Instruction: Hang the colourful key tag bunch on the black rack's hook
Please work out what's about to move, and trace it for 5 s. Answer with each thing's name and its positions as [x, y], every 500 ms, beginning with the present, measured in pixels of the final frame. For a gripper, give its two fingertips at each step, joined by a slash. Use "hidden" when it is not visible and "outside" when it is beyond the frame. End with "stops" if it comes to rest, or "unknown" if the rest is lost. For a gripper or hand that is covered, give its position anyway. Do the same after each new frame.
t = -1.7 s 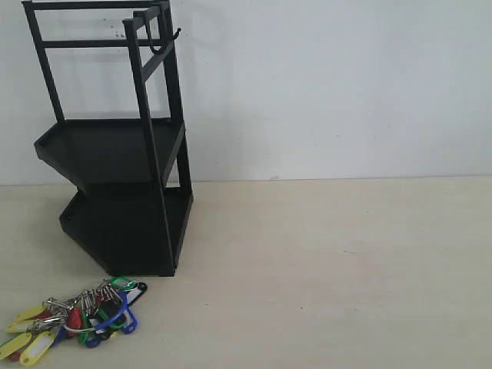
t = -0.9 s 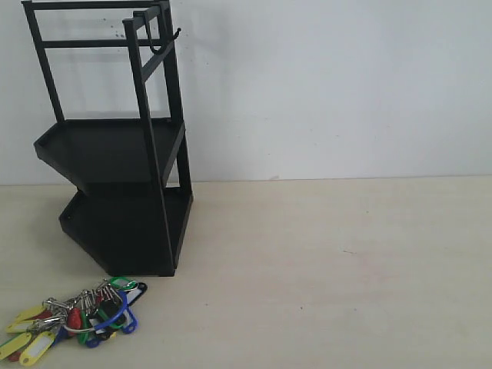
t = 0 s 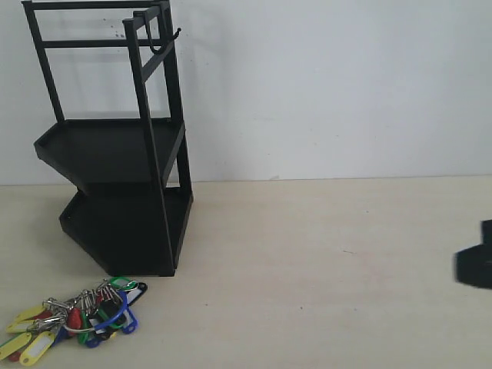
colourful key tag bunch: [75, 320] [75, 320] [75, 320] [75, 320] [75, 320] [75, 320] [75, 320] [75, 320] [66, 321] [54, 323] [91, 312]
robot's right gripper: [462, 269]/[463, 269] [210, 298]/[211, 298] [109, 314]/[112, 314] [74, 310]/[108, 322] [93, 306]/[124, 320] [94, 306]/[123, 321] [96, 305]/[125, 320] [97, 304]/[125, 319] [80, 309]/[108, 325] [89, 317]/[92, 319] [90, 266]/[94, 267]

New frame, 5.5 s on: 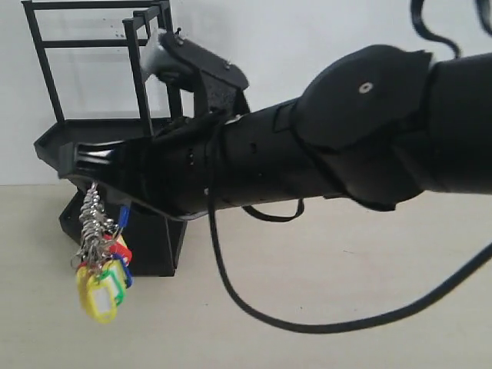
colourful key tag bunch: [104, 250] [161, 233] [204, 234] [204, 203] [194, 164] [187, 129] [190, 100] [182, 95] [174, 99] [171, 102] [173, 117]
robot's right gripper: [113, 190]/[118, 190] [187, 186]/[191, 186] [226, 190]/[230, 190] [220, 184]/[224, 184] [205, 114]/[209, 114] [188, 81]/[192, 80] [198, 61]/[202, 60] [179, 44]/[183, 44] [173, 65]/[177, 65] [166, 65]/[169, 64] [163, 61]/[176, 58]

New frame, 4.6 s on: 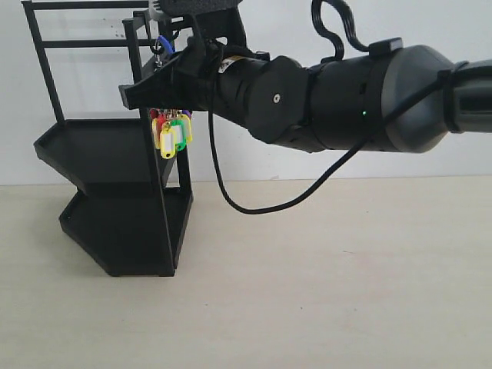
colourful key tag bunch: [170, 105] [174, 120] [173, 110] [172, 117] stops
robot's right gripper: [165, 67]/[169, 66] [155, 60]/[184, 53] [156, 56]/[195, 51] [159, 21]/[201, 17] [211, 66]/[254, 60] [268, 259]/[272, 257] [292, 335]/[292, 335] [393, 198]/[393, 198] outside outside outside

